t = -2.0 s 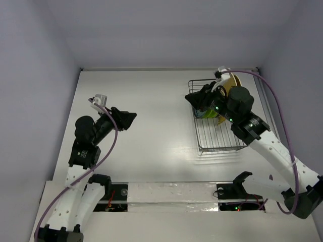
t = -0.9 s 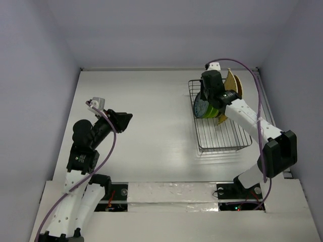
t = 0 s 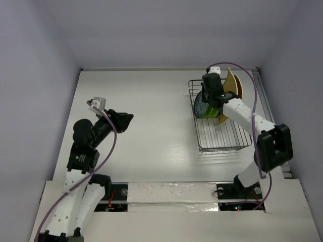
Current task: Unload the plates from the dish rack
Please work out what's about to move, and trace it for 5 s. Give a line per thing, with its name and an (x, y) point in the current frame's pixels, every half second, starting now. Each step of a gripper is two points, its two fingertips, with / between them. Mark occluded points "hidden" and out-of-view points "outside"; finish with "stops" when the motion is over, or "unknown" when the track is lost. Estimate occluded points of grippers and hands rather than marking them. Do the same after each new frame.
blue patterned plate: (201, 104) (201, 104) (205, 97) (183, 96) (140, 124) (141, 135) (142, 141) stops
green plate: (206, 104) (206, 104) (206, 104) (206, 104) (206, 104) (206, 104) (206, 104) (206, 104) (206, 104) (207, 101) (210, 81)
right gripper: (203, 99)/(207, 100) (204, 100)/(207, 101) (209, 93)/(211, 94) (190, 94)/(192, 96) (148, 117)/(150, 120) (149, 127)/(153, 131) (153, 125)/(157, 131) (204, 101)/(208, 105) (208, 99)/(213, 101) (210, 98)/(213, 99) (219, 86)/(221, 88)

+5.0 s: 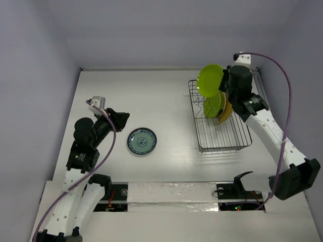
green plate: (210, 81) (149, 121) (140, 139) stops
green plate: (212, 104) (212, 104) (212, 104) (212, 104) (212, 104) (212, 104) (212, 104) (212, 104) (208, 92) (180, 99) (148, 131)
right gripper: (220, 86)/(221, 88) (160, 112)/(161, 114) (150, 129)/(151, 131) (150, 132)/(153, 134) (159, 124)/(164, 130) (205, 101)/(210, 105) (212, 101)/(216, 103) (213, 102)/(216, 103) (213, 92)/(215, 94) (191, 98)/(193, 101) (158, 125)/(160, 127)

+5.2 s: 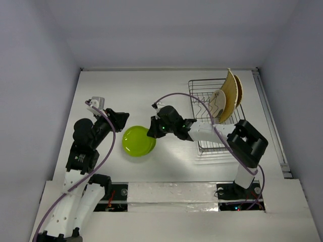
cream plate with dark patch: (218, 103) (218, 103) (218, 103) (218, 103) (218, 103) (218, 103) (219, 99) (207, 93) (162, 110) (146, 129) (139, 138)
right gripper: (147, 134)/(149, 136) (149, 133)/(152, 136) (164, 123)/(169, 127) (199, 104)/(204, 107) (212, 100)/(218, 103) (215, 101)/(220, 102) (218, 97)/(221, 98) (211, 91)/(213, 93) (174, 106)/(176, 108) (157, 123)/(159, 125) (149, 132)/(151, 135)

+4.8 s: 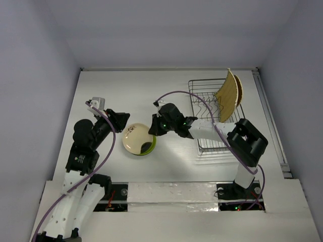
square bamboo plate: (227, 97) (227, 97) (227, 97) (227, 97) (227, 97) (227, 97) (226, 96) (229, 90) (233, 81) (226, 75) (176, 82)
right gripper: (148, 132)/(150, 134) (151, 131)/(154, 134) (168, 117)/(174, 123) (219, 97)/(225, 101) (228, 92)/(235, 96) (230, 92)/(237, 95) (231, 92)/(234, 93) (232, 86)/(235, 88) (237, 81)/(239, 82) (233, 73)/(235, 76) (187, 75)/(188, 77)

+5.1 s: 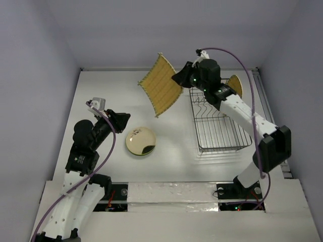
square bamboo plate: (160, 85) (128, 96) (120, 107) (123, 112) stops
rounded bamboo plate: (232, 95) (232, 95) (232, 95) (232, 95) (232, 95) (232, 95) (232, 95) (232, 95) (232, 93) (237, 86) (212, 80)
right gripper: (172, 77)/(173, 79) (138, 90)/(139, 92) (130, 101)/(134, 104) (130, 104)/(144, 110) (139, 94)/(150, 100) (182, 84)/(185, 93) (227, 97)/(235, 101) (231, 97)/(238, 100) (232, 95)/(236, 97) (236, 88)/(239, 90) (218, 82)/(220, 83)

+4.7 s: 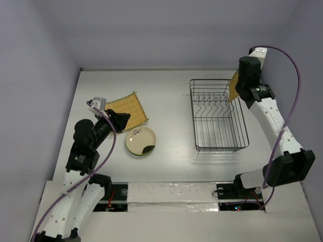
rounded bamboo plate: (239, 82) (195, 79) (144, 90) (123, 106) (119, 113) (122, 114) stops
right gripper: (238, 85)/(240, 87) (205, 79)/(207, 81) (162, 87)/(163, 89) (139, 101)/(140, 103) (132, 107)/(133, 109) (132, 109)/(137, 112) (131, 109)/(142, 116) (132, 106)/(145, 114) (133, 107)/(145, 113) (138, 103)/(149, 108) (160, 94)/(167, 104)

